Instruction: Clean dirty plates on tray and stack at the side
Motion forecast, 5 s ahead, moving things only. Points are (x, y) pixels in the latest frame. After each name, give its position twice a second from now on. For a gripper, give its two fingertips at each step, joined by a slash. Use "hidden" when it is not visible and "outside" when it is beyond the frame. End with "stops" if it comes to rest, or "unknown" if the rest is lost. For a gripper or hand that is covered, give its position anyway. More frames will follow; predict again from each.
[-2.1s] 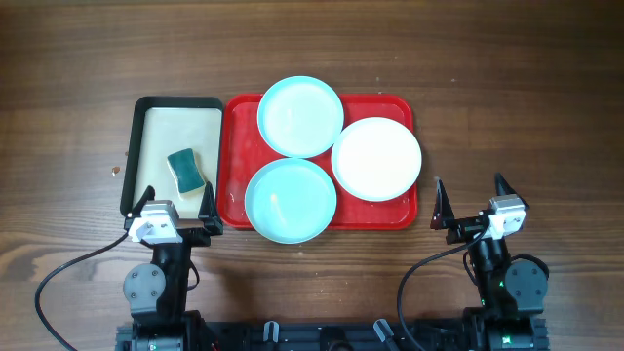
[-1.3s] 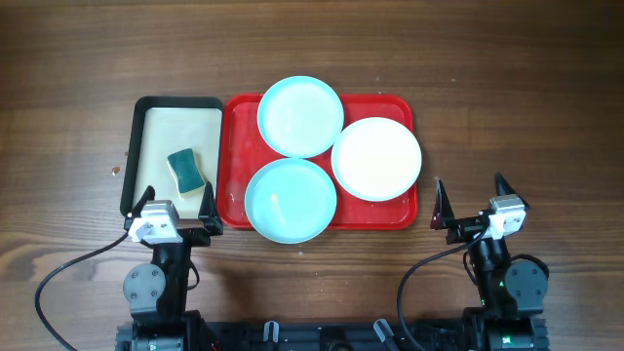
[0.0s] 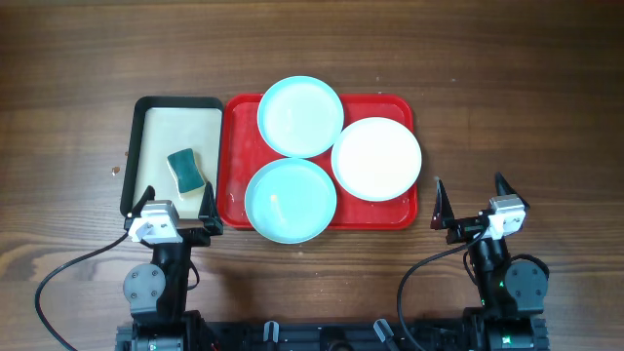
robot's left gripper: (154, 188)/(205, 184) (155, 187)/(206, 184) (160, 176)/(211, 177) (159, 139)/(209, 127) (180, 160)/(211, 148) (160, 171)/(191, 154) (156, 171)/(187, 155) (156, 171)/(186, 155) (157, 171)/(185, 155) (157, 172)/(186, 157) (156, 177)/(185, 161)
robot's right gripper: (440, 181)/(494, 174) (435, 183)/(486, 173) (444, 164)/(500, 149) (431, 104)/(481, 105) (372, 154)/(394, 153) (332, 194)/(351, 189) (331, 189)/(338, 187) stops

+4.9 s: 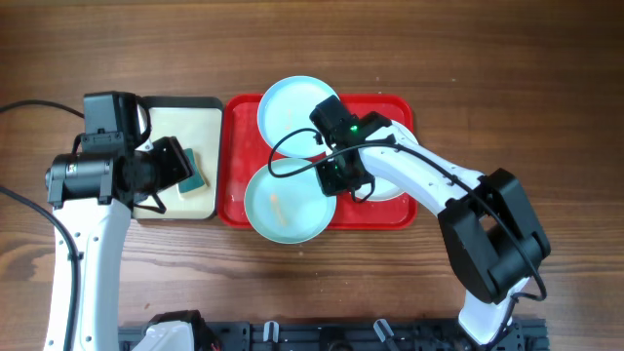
robot's left gripper: (156, 177)/(185, 161) (157, 180)/(186, 164) (159, 179)/(184, 166) (167, 192)/(194, 178) (173, 168)/(191, 159) (178, 167)/(194, 160) (178, 167)/(193, 161) (170, 170)/(185, 163) (175, 175)/(190, 169) stops

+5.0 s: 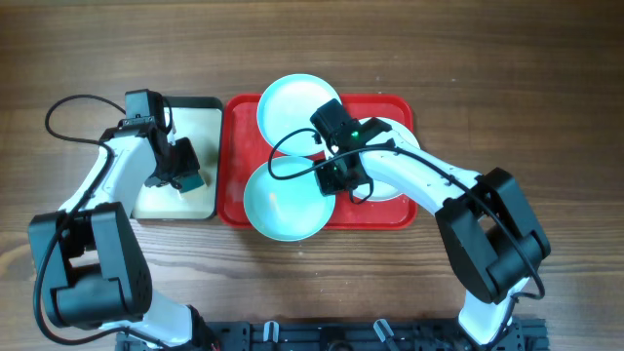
green and yellow sponge: (186, 172) (186, 172) (186, 172) (186, 172) (186, 172) (186, 172) (186, 171) (186, 171) (171, 142) (172, 146) (175, 146)
robot's left gripper: (176, 173)/(191, 168) (174, 166)/(190, 161) (175, 167)/(191, 162) (177, 171)/(194, 166) (179, 172)/(194, 167) (181, 175)/(194, 170) (183, 176)/(195, 172) (188, 174)/(189, 174) (172, 150)/(172, 150) (173, 154)/(174, 154) (179, 151)/(179, 151)

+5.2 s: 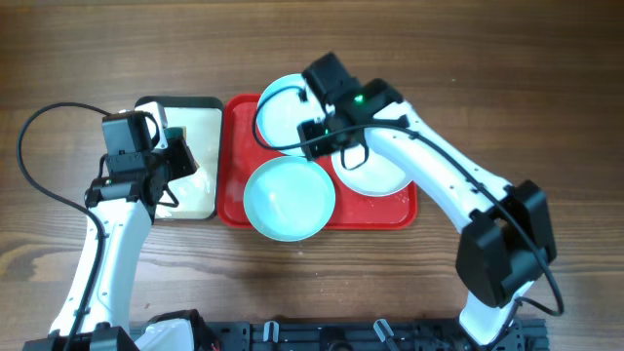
green and yellow sponge: (176, 146) (176, 146) (176, 146) (175, 140) (169, 122) (162, 98) (179, 119) (211, 117) (243, 115) (268, 115) (269, 118)
light blue plate: (299, 115) (299, 115) (299, 115) (297, 118) (295, 121) (293, 122) (291, 122) (290, 122) (289, 123) (288, 124) (289, 128)
teal plate: (290, 198) (290, 198) (290, 198) (290, 202) (289, 204) (289, 206) (289, 206) (289, 207) (289, 207) (289, 208) (289, 212)
robot's left gripper: (179, 151)/(179, 151) (180, 151)/(180, 151) (179, 150)/(180, 150) (179, 147)/(179, 147) (173, 125)/(173, 125) (162, 96)/(162, 96) (177, 117)/(177, 117) (216, 91)/(216, 91) (265, 103)/(265, 103) (270, 115)/(270, 115) (270, 114)/(270, 114)
robot's right gripper: (303, 145)/(326, 138) (333, 77)/(357, 73) (335, 101)/(349, 98) (339, 112)/(344, 111) (335, 114)/(336, 114) (329, 115)/(339, 114) (333, 114)/(333, 114) (328, 115)/(328, 115) (328, 115)/(328, 115) (324, 115)/(331, 114) (327, 119)/(328, 119)

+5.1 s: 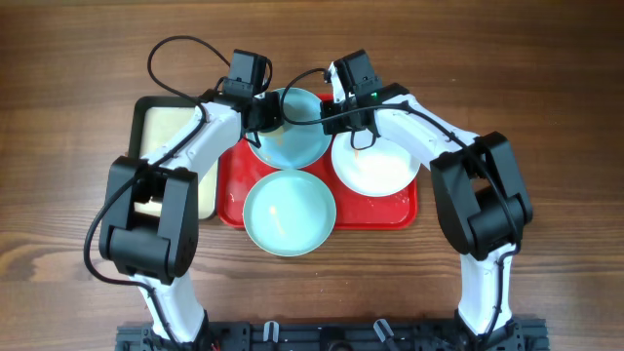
green and yellow sponge: (269, 119) (270, 130) (270, 136) (278, 135) (284, 132) (274, 137) (273, 137) (286, 128) (299, 120) (227, 140) (153, 160)
robot's left gripper: (270, 113)/(270, 113) (270, 126)/(270, 126) (265, 132)/(265, 132) (287, 129)/(287, 129) (280, 117)/(280, 117) (268, 126)/(268, 126) (272, 135)/(272, 134) (287, 130)/(287, 130) (307, 123)/(307, 123) (186, 137)/(186, 137) (141, 152)/(141, 152)

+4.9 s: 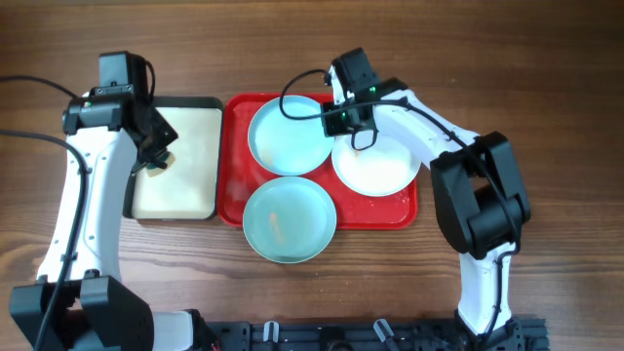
green and yellow sponge: (159, 159) (134, 164) (136, 165) (141, 168) (146, 170) (145, 170) (146, 169) (153, 165) (183, 150) (194, 148) (194, 148)
light blue plate: (291, 136) (269, 98) (218, 90) (178, 91) (163, 86) (159, 85) (172, 90) (233, 98) (361, 71) (448, 74) (463, 100)
robot's left gripper: (148, 151)/(148, 151) (121, 151)/(121, 150) (112, 159)/(113, 158) (136, 158)/(136, 157) (138, 162)/(139, 162) (139, 162)/(139, 162) (139, 162)/(139, 162) (145, 153)/(145, 153) (183, 135)/(183, 135) (191, 135)/(191, 135) (191, 135)/(191, 135)
robot's right gripper: (330, 123)/(330, 123) (322, 71)/(322, 71) (251, 75)/(252, 75) (212, 74)/(213, 74) (184, 61)/(185, 60) (180, 62)/(180, 61) (199, 73)/(199, 73) (269, 61)/(269, 61) (421, 58)/(421, 58) (515, 77)/(515, 77) (491, 107)/(516, 120)

